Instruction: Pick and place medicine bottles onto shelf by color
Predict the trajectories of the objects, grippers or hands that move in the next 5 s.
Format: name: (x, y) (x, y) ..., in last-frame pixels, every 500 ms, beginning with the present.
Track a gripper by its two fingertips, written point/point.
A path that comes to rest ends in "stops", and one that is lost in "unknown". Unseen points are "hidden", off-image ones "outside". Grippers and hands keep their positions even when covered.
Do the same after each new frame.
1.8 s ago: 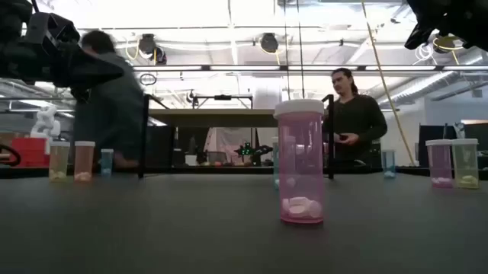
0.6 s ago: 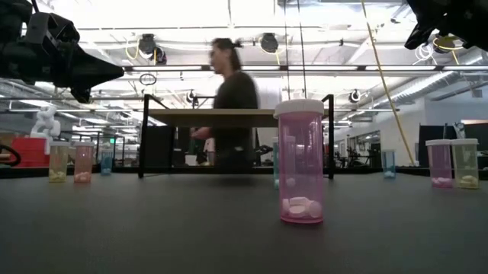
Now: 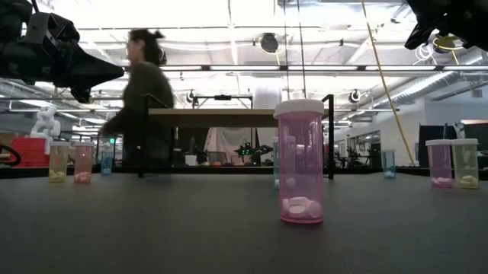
left gripper: (124, 72)/(122, 71) (124, 72)/(122, 71) (124, 72)/(122, 71) (126, 74)/(124, 72) (132, 70)/(129, 68) (140, 78)/(137, 75) (146, 90)/(144, 87) (145, 106)/(144, 100) (140, 117)/(141, 108) stops
right gripper: (405, 46)/(411, 49) (405, 46)/(411, 49) (404, 46)/(410, 49) (377, 24)/(380, 27) (367, 57)/(368, 60) (374, 78)/(377, 81) (376, 96)/(379, 99) (370, 115)/(377, 117) (376, 134)/(387, 134) (379, 141)/(390, 140) (382, 147)/(393, 146)

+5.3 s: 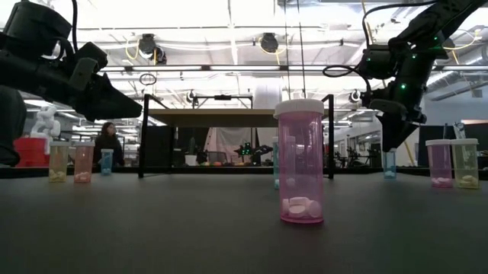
blue pill bottle: (389, 164) (372, 133) (354, 103) (338, 87) (322, 93) (307, 99) (298, 103) (299, 104) (297, 108) stops
left gripper: (140, 116)/(142, 107) (141, 115)/(142, 106) (141, 113)/(142, 105) (141, 112)/(143, 104) (141, 112)/(143, 103) (142, 111)/(143, 102) (142, 110)/(143, 102) (142, 110)/(143, 102) (142, 110)/(143, 102) (142, 110)/(143, 102) (142, 105)/(143, 96)
right gripper: (384, 151)/(394, 150) (367, 122)/(376, 122) (350, 93)/(358, 93) (334, 78)/(341, 79) (318, 85)/(325, 84) (302, 92)/(310, 90) (293, 95)/(302, 93) (293, 96)/(302, 95) (292, 100)/(302, 98) (293, 87)/(302, 88) (301, 59)/(308, 65)

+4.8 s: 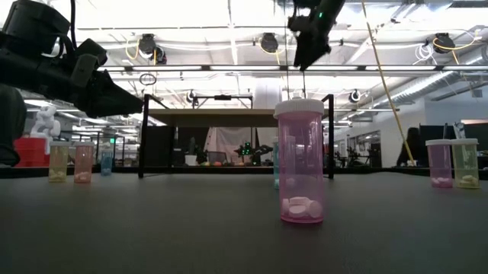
left gripper: (142, 110)/(143, 102) (143, 97)/(143, 86) (146, 65)/(142, 53) (150, 54)/(146, 41) (159, 56)/(156, 44) (168, 35)/(164, 27) (177, 14)/(173, 10) (182, 4)/(179, 0) (179, 11)/(179, 1) (178, 27)/(181, 12) (179, 27)/(181, 14)
right gripper: (294, 66)/(302, 72) (311, 48)/(317, 56) (323, 48)/(324, 62) (327, 42)/(327, 54) (317, 49)/(320, 53) (291, 44)/(293, 53) (266, 39)/(265, 53) (254, 52)/(253, 68) (264, 92)/(265, 106) (271, 132)/(288, 137) (274, 137)/(295, 142)

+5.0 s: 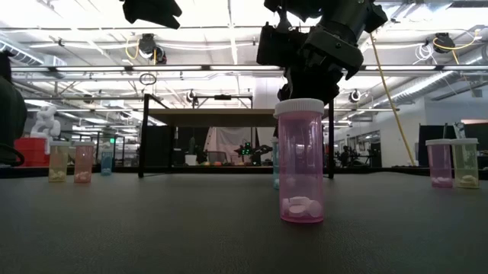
blue pill bottle: (284, 163) (284, 163) (288, 78) (295, 87) (300, 96) (299, 100) (299, 104) stops
left gripper: (179, 27)/(181, 14) (179, 27)/(181, 13) (183, 33)/(187, 22) (190, 34)/(196, 24) (196, 36)/(204, 27) (194, 39)/(201, 30) (191, 43)/(198, 34) (188, 41)/(195, 32) (150, 52)/(160, 42) (121, 78)/(136, 75) (107, 103)/(127, 104)
right gripper: (274, 137)/(295, 142) (275, 141)/(294, 143) (287, 59)/(300, 62) (291, 72)/(301, 74) (295, 84)/(302, 84) (295, 88)/(302, 88) (294, 91)/(303, 91) (291, 85)/(297, 89) (272, 28)/(278, 35) (243, 8)/(248, 15) (228, 20)/(232, 29)

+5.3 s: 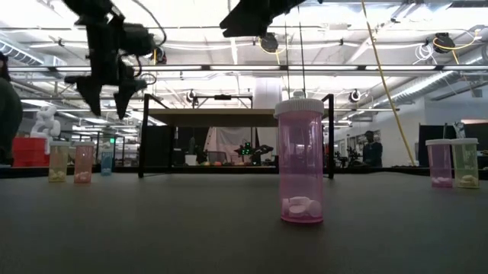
blue pill bottle: (107, 162) (109, 164) (118, 169) (125, 170) stops
left gripper: (99, 116)/(121, 119) (102, 144)/(123, 142) (98, 152)/(120, 150) (101, 152)/(119, 152) (112, 153)/(121, 152) (120, 155)/(124, 153) (122, 160)/(125, 157) (124, 164)/(127, 161) (125, 168)/(128, 164) stops
right gripper: (220, 26)/(223, 36) (219, 27)/(224, 38) (217, 29)/(223, 40) (218, 29)/(223, 40) (220, 33)/(225, 42) (222, 37)/(227, 45) (223, 38)/(228, 46) (224, 38)/(228, 47) (225, 40)/(230, 49) stops

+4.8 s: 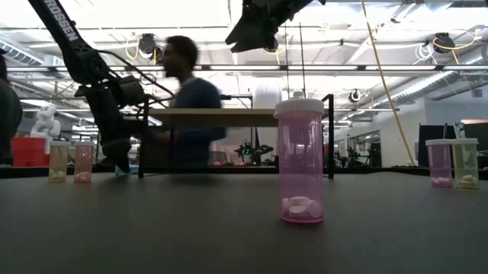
blue pill bottle: (128, 170) (129, 170) (130, 170) (130, 170) (130, 170) (130, 170) (129, 169) (128, 169) (128, 162) (118, 139) (110, 116)
left gripper: (127, 173)/(129, 169) (129, 166)/(132, 163) (129, 162)/(133, 160) (128, 160)/(135, 160) (126, 159)/(139, 159) (127, 162)/(133, 161) (131, 171)/(124, 168) (133, 175)/(120, 170) (133, 169)/(122, 165) (121, 148)/(115, 144) (112, 126)/(106, 123)
right gripper: (226, 43)/(232, 52) (226, 43)/(232, 52) (227, 44)/(233, 53) (228, 44)/(234, 54) (227, 44)/(234, 53) (227, 43)/(235, 53) (230, 46)/(237, 57) (231, 46)/(238, 58) (232, 47)/(238, 58) (236, 51)/(240, 60) (237, 53)/(241, 61)

